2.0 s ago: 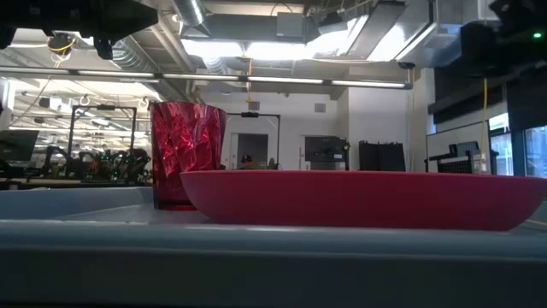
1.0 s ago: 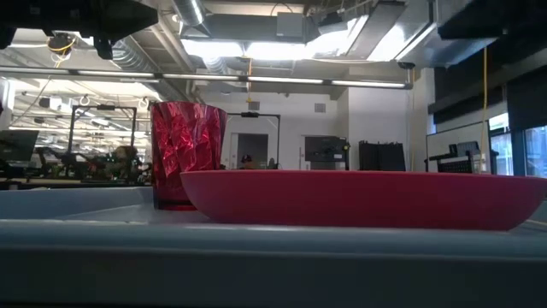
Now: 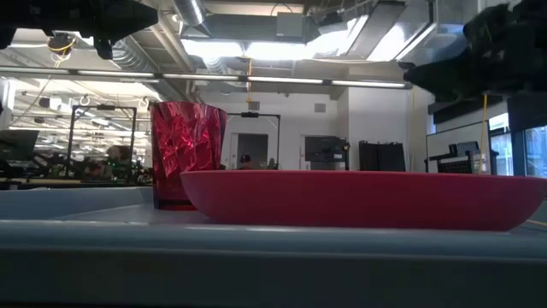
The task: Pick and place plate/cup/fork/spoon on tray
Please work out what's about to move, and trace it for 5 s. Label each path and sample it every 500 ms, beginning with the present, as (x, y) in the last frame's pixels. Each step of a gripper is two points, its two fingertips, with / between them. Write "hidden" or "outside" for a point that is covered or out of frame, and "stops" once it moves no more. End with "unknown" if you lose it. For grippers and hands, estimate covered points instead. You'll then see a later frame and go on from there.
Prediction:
robot's left gripper: (159, 18)/(159, 15) (159, 19)/(159, 15) (159, 19)/(159, 16) (159, 19)/(159, 16) (160, 14)/(160, 10) (190, 97)/(192, 94) (194, 92)/(196, 90) (201, 89)/(203, 87) (205, 84)/(207, 82) (197, 20)/(195, 16) (191, 40)/(190, 37)
robot's right gripper: (406, 69)/(402, 73) (406, 92)/(405, 94) (424, 104)/(420, 106) (425, 108)/(421, 110) stops

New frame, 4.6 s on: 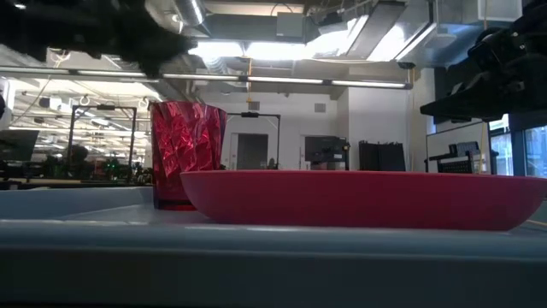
robot's left gripper: (199, 48)/(199, 45) (177, 46)/(175, 43) (104, 104)/(106, 100) (16, 96)/(21, 91) outside outside/(3, 151) outside outside outside outside outside

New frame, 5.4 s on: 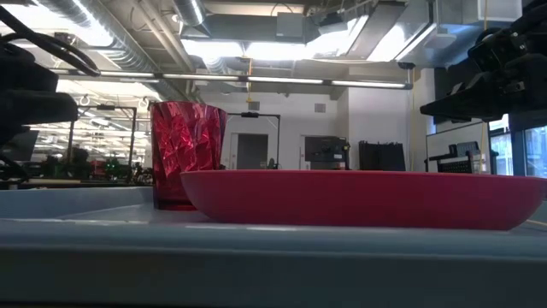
metal spoon: hidden hidden hidden (10, 144) (36, 156) (57, 166) (70, 167) (83, 176) (93, 207) (99, 210) (99, 210)
robot's left gripper: outside outside outside outside outside (76, 175)/(76, 175) (101, 170)/(101, 170) (86, 190)/(86, 190) (81, 214)/(84, 214) (90, 211)/(99, 211) (93, 200)/(104, 199)

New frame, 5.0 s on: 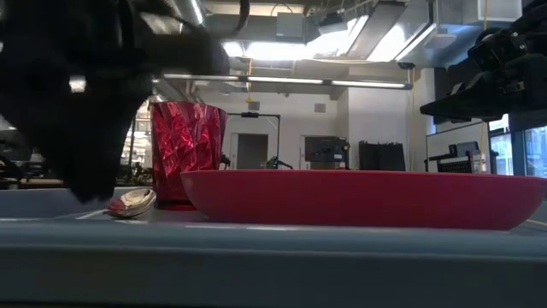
robot's left gripper: (93, 200)/(104, 199) (135, 55)/(144, 50) outside outside outside outside (102, 25)/(92, 18) (90, 31)/(80, 25) (87, 59)/(77, 54) (77, 32)/(66, 25) (79, 44)/(68, 38)
robot's right gripper: (425, 108)/(420, 110) (425, 108)/(420, 110) (425, 108)/(420, 110) (425, 108)/(420, 110) (425, 108)/(420, 110) (425, 108)/(420, 110) (425, 108)/(420, 110) (425, 108)/(420, 110) (425, 108)/(420, 110) (423, 56)/(419, 61) (429, 98)/(424, 101)

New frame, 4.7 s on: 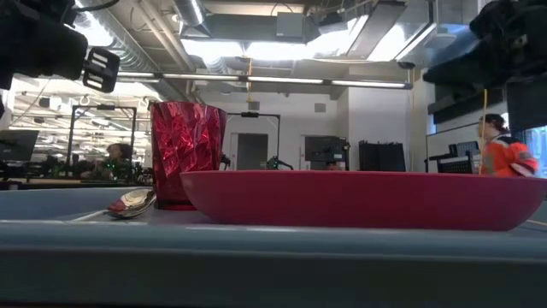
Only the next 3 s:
robot's left gripper: (79, 34)/(68, 29) (82, 49)/(71, 44) (86, 64)/(76, 59) stops
robot's right gripper: (427, 70)/(422, 75) (429, 104)/(424, 107) (429, 118)/(425, 121) (427, 105)/(421, 107) stops

